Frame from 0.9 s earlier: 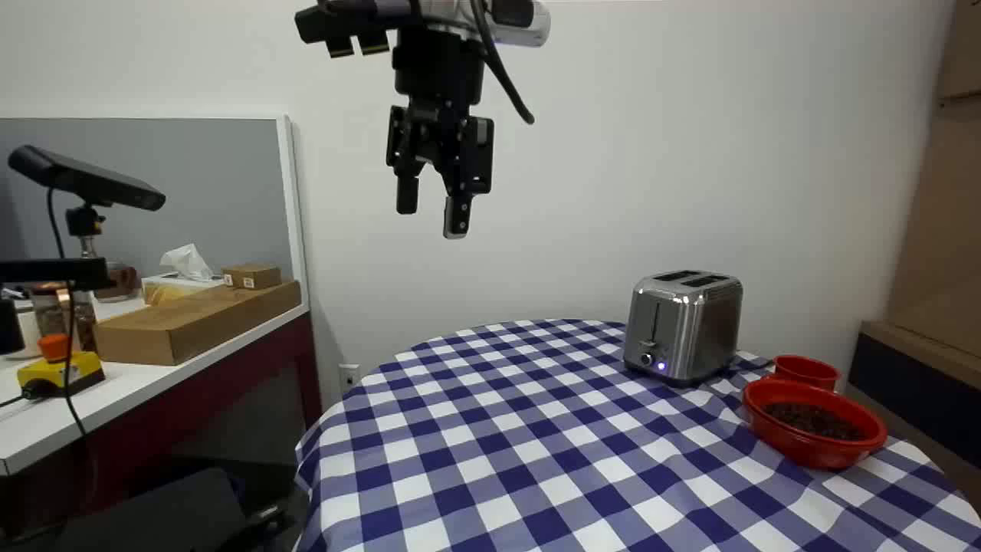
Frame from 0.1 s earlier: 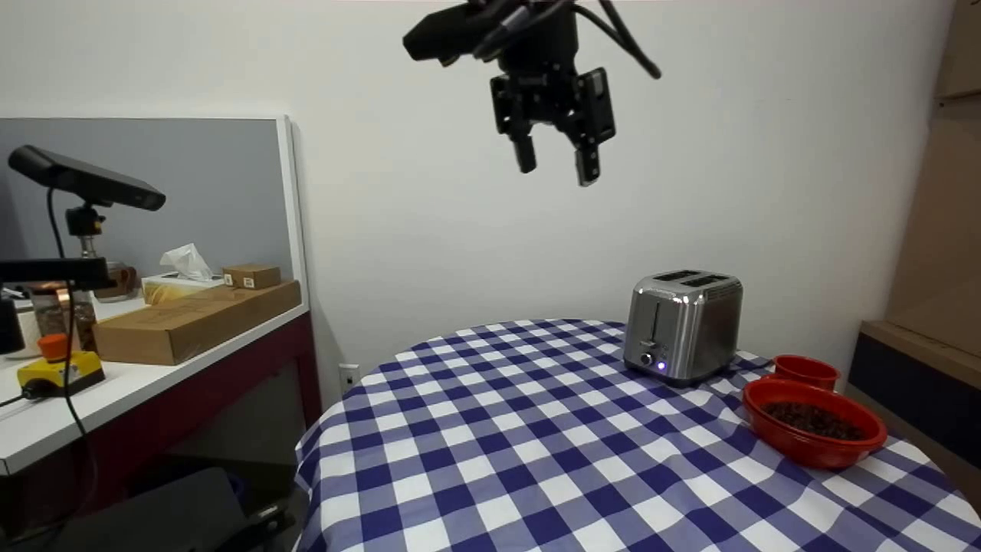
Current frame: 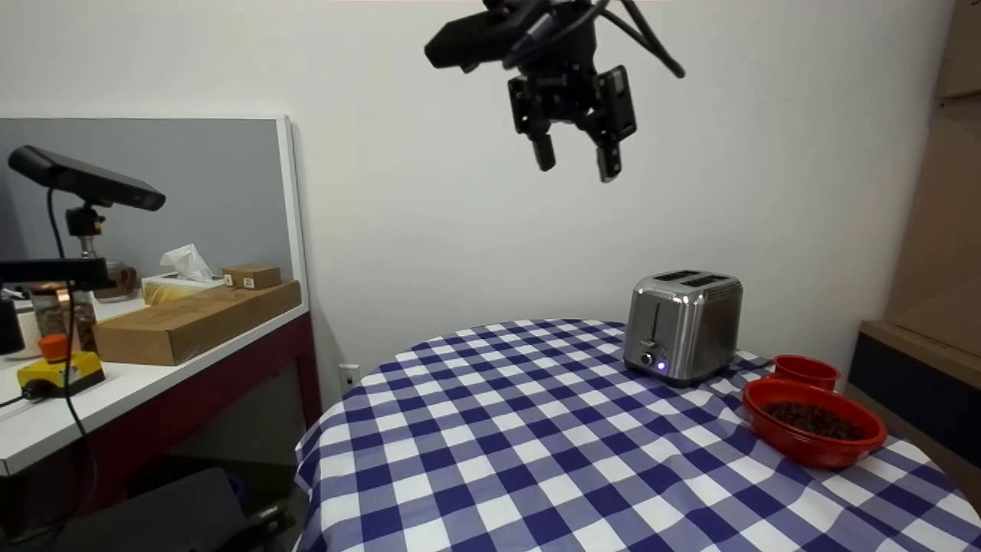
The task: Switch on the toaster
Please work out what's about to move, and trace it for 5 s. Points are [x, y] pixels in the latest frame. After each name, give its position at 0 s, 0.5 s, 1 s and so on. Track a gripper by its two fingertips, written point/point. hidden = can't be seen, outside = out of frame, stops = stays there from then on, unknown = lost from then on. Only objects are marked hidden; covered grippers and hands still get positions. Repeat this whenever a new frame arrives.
gripper: [609, 182]/[552, 171] [711, 231]/[648, 224] [715, 299]/[661, 287] [712, 340]/[661, 327] [706, 368]/[657, 352] [690, 386]/[647, 367] [694, 402]/[652, 382] [700, 389]/[659, 370] [690, 364]/[651, 347] [689, 363]/[651, 346] [686, 382]/[648, 363]

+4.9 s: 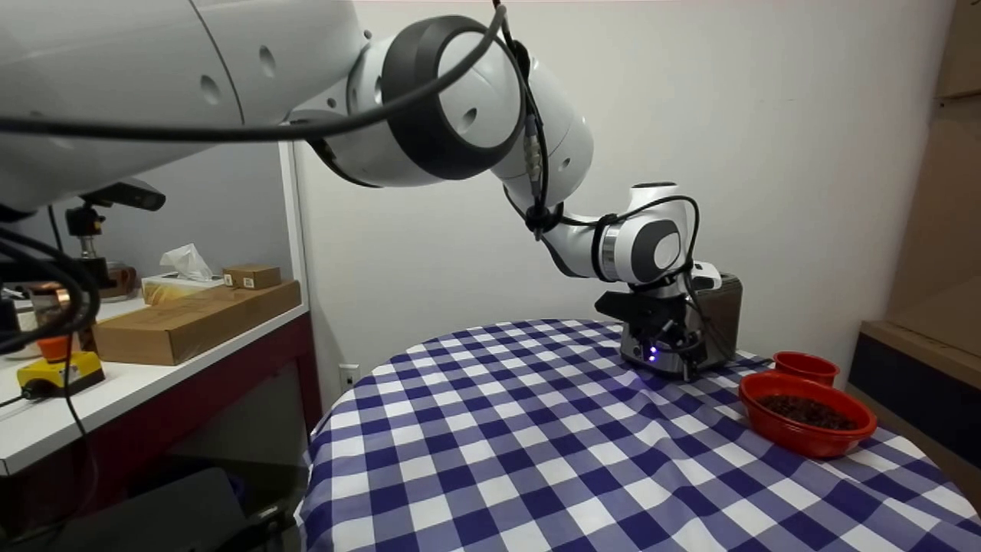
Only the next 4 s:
gripper: [686, 379]/[648, 360] [693, 387]/[654, 367] [690, 385]/[653, 364] [699, 404]/[662, 380] [663, 364]/[631, 341] [642, 291]/[608, 275] [646, 253]/[603, 241] [628, 235]/[579, 224] [583, 242]/[531, 227]

